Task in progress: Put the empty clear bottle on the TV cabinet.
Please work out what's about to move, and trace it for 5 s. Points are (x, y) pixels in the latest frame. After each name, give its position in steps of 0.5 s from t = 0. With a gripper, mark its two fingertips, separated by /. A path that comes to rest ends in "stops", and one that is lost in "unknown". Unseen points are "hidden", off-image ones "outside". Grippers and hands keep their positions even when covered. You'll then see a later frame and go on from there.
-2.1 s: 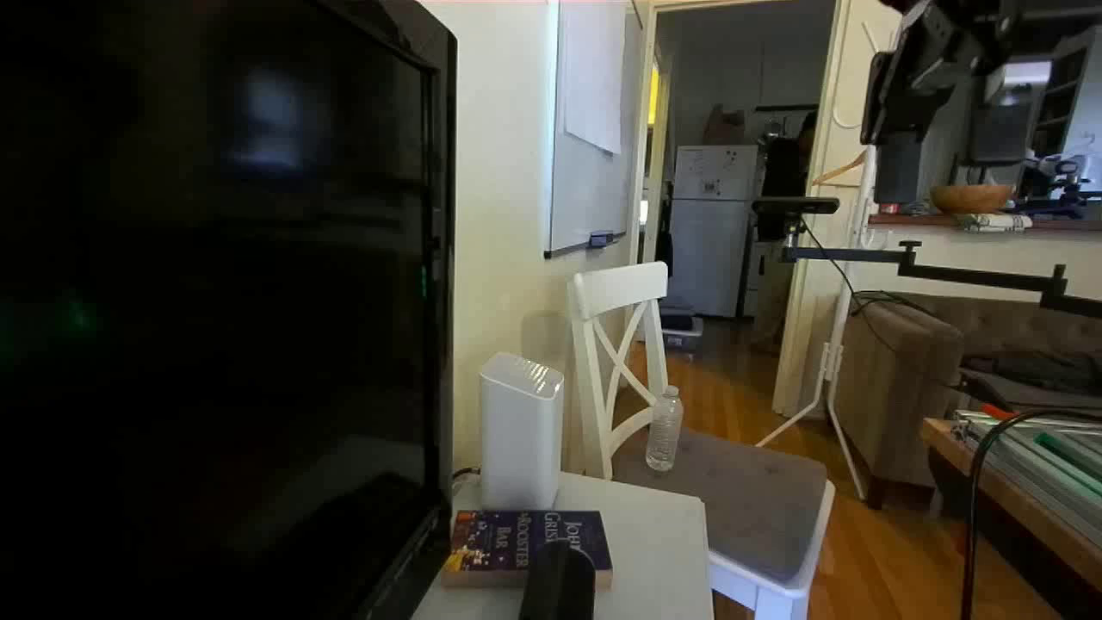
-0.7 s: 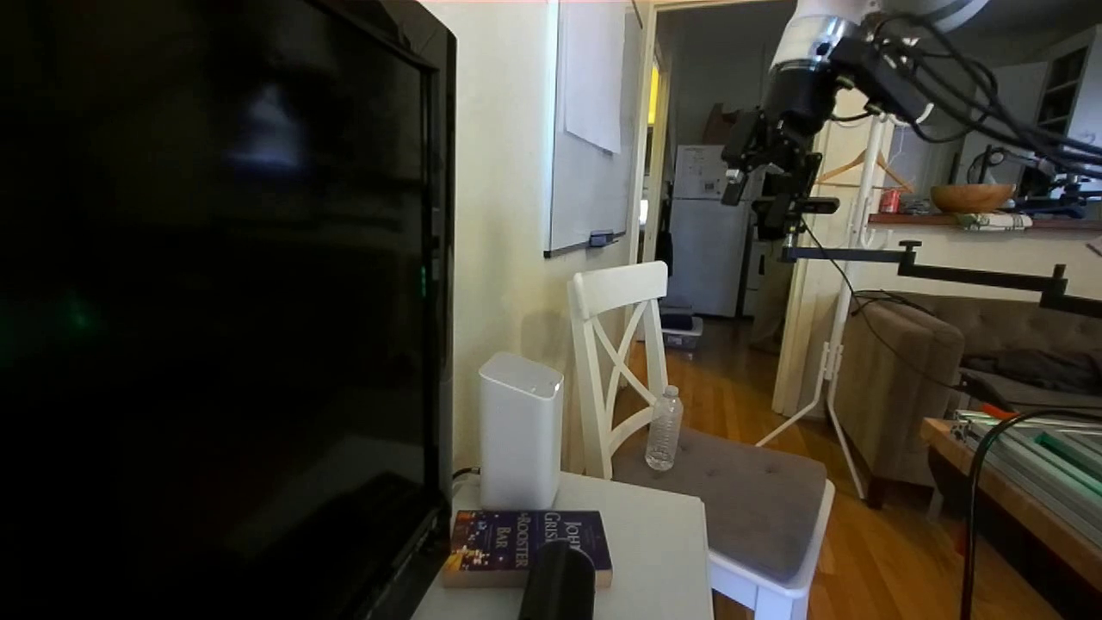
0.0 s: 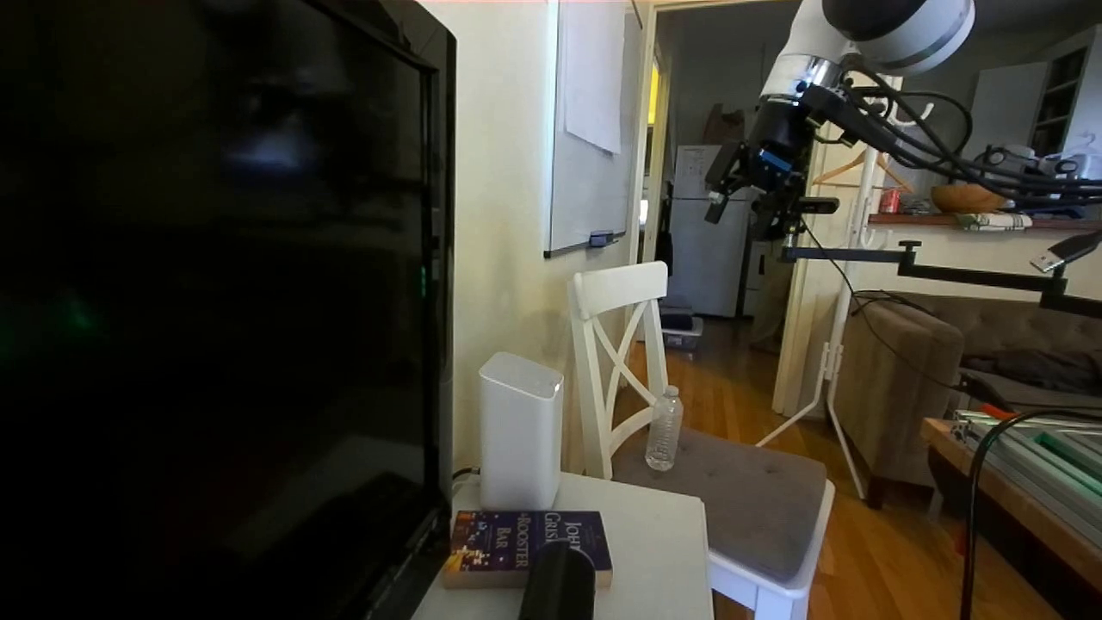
gripper: (754, 239)/(712, 224) (724, 256)/(680, 244) (692, 296)/(649, 284) (695, 341)/(654, 330) (695, 352)/(655, 341) (700, 368)/(660, 358) (701, 378)/(661, 369) (697, 384)/(667, 378) (693, 389)/(668, 383) (680, 387)/(671, 385) (673, 386)/(673, 386)

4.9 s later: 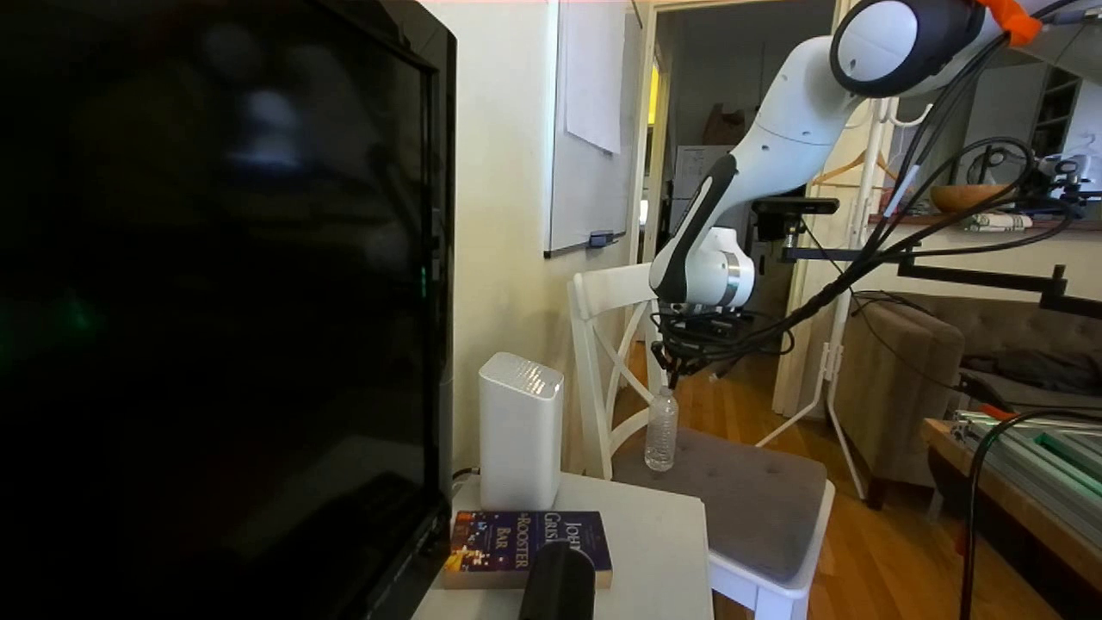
clear plastic bottle: (661, 429) (661, 429) (663, 429) (665, 429) (665, 429) (665, 429) (663, 429) (662, 423) (651, 395) (658, 398) (663, 400)
gripper: (674, 386)/(673, 386) (675, 387)/(671, 386) (686, 389)/(660, 383) (693, 387)/(654, 378) (693, 389)/(654, 380) (689, 392)/(655, 384) (680, 394)/(662, 390) (677, 392)/(664, 389) (666, 357)/(653, 355) (669, 350)/(657, 350) (681, 349)/(669, 349)

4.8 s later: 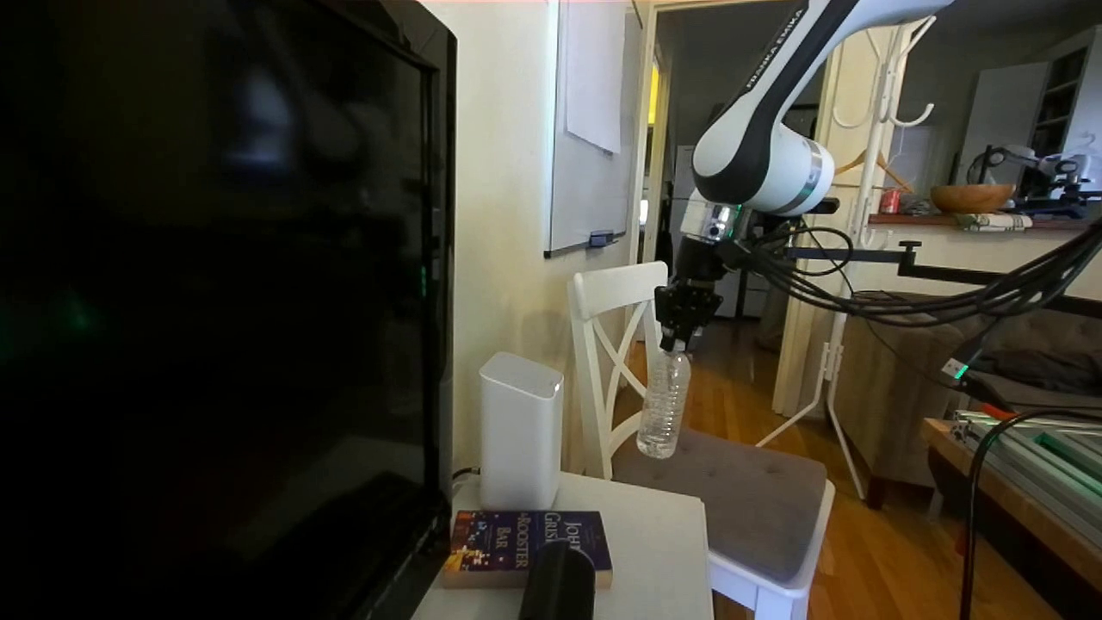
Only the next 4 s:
clear plastic bottle: (665, 400) (658, 399) (610, 391) (606, 405) (603, 419) (600, 433) stops
gripper: (679, 349)/(667, 350) (673, 348)/(661, 348) (627, 336)/(616, 337) (620, 343)/(610, 345) (614, 362)/(606, 366) (608, 377)/(600, 382) (606, 383)/(597, 390) (604, 357)/(586, 370) (657, 357)/(638, 367)

